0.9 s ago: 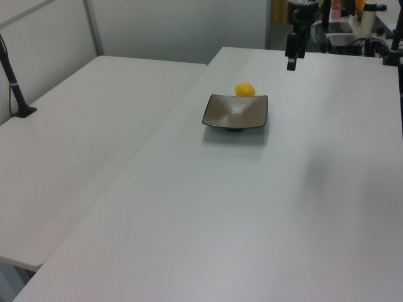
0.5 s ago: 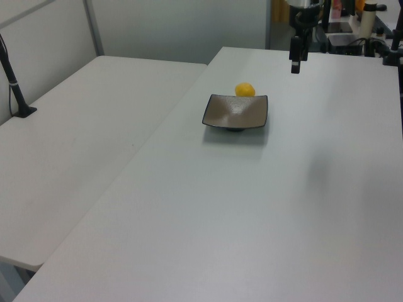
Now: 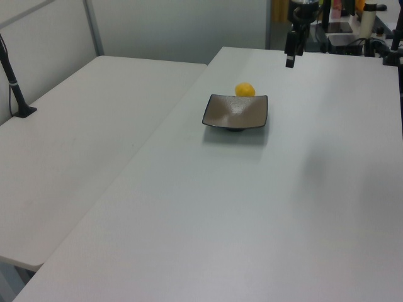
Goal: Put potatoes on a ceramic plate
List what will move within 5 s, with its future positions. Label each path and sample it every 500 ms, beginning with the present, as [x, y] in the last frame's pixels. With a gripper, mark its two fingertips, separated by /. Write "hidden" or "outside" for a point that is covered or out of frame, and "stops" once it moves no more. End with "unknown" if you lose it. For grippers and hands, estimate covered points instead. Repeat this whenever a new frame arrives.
yellow potato: [245, 91] [245, 91] [245, 91] [245, 91] [245, 91] [245, 91] [248, 91] [248, 84] [242, 68] [241, 88] [240, 108]
gripper: [299, 57]/[291, 68] [284, 50]/[267, 57] [274, 52]/[250, 52] [263, 58]/[241, 56] [259, 75]/[237, 75] [260, 84]/[239, 85] [258, 90]/[240, 92] [254, 85]/[239, 86] [249, 65]/[233, 65] [247, 88]/[230, 91] [250, 93]/[229, 99]

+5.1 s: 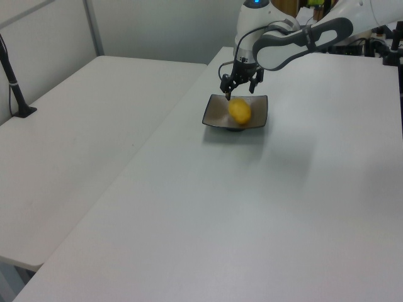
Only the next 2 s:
yellow potato: [239, 111] [228, 114] stops
gripper: [250, 93]/[229, 99] [263, 87]/[242, 96] [283, 68]/[267, 82] [306, 73]/[296, 88] [305, 67]/[294, 76]

